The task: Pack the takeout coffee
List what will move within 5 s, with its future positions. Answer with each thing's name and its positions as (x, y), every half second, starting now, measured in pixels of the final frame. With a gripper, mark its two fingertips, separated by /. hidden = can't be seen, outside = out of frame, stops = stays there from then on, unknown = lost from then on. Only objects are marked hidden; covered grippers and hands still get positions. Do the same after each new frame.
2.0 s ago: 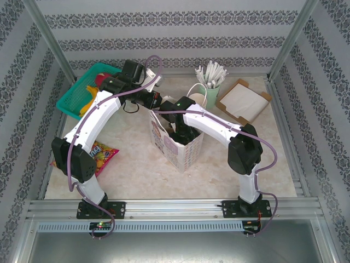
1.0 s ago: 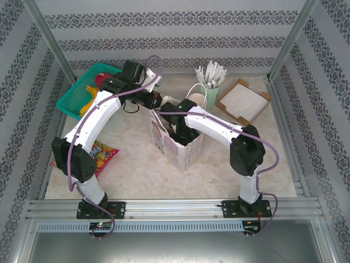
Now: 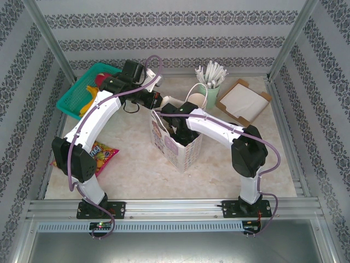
robot's right gripper: (176, 151)/(192, 144) (176, 151)/(191, 144) (176, 150)/(191, 144) (176, 150)/(191, 144) (176, 150)/(191, 143) (174, 147)/(192, 140) (171, 139)/(191, 131) (171, 129)/(192, 121) (185, 118)/(208, 116) (192, 131)/(213, 134) (187, 130)/(204, 133)

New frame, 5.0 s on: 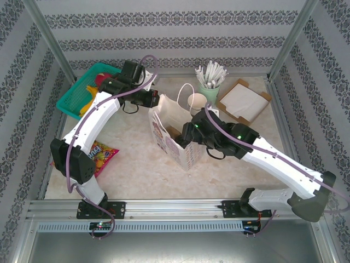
printed white paper bag: (176, 130) (171, 127) (170, 124) (167, 125) stops
coffee cup with black lid: (183, 144) (182, 138) (179, 133) stops
robot's left gripper: (158, 102)/(158, 102) (152, 104)/(152, 104) (146, 109)/(149, 108) (137, 108)/(145, 106) (116, 106)/(136, 101) stops
robot's right gripper: (187, 130)/(204, 133) (188, 120)/(196, 122) (182, 109)/(188, 109) (186, 97)/(199, 98) (200, 86)/(213, 89) (194, 83)/(207, 86) (194, 83)/(209, 86) (200, 84)/(210, 84) (204, 85)/(209, 84) (207, 86)/(208, 86) (207, 77)/(207, 76)

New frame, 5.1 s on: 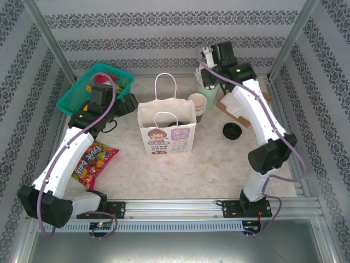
white wrapped straw: (206, 80) (213, 69) (190, 99) (167, 113) (157, 113) (156, 116) hidden hidden hidden hidden hidden
robot's left gripper: (113, 108)/(132, 101) (112, 111)/(131, 102) (114, 115)/(133, 108) (111, 116)/(131, 108) (118, 118)/(136, 110) stops
robot's right gripper: (208, 74)/(208, 74) (222, 71)/(223, 70) (212, 104)/(212, 104) (184, 103)/(184, 102) (168, 103)/(168, 102) (163, 107)/(163, 107) (162, 113)/(168, 108) (171, 107)/(183, 96) (209, 97)/(230, 96) (232, 106)/(250, 112) (234, 102)/(251, 108)

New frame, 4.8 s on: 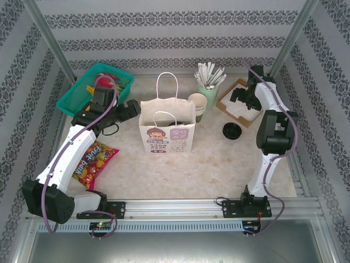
white paper napkin: (244, 102) (244, 102) (242, 103) (242, 103) (243, 102) (243, 102) (243, 103) (243, 103) (243, 101) (247, 96) (249, 89)
robot's right gripper: (235, 101)/(252, 108) (233, 105)/(249, 110) (240, 109)/(244, 110) (242, 107)/(243, 107) (245, 101)/(245, 101) (245, 106)/(245, 106) (232, 108)/(243, 108) (232, 114)/(243, 110) (236, 111)/(239, 110) (242, 101)/(243, 101) (249, 93)/(249, 93)

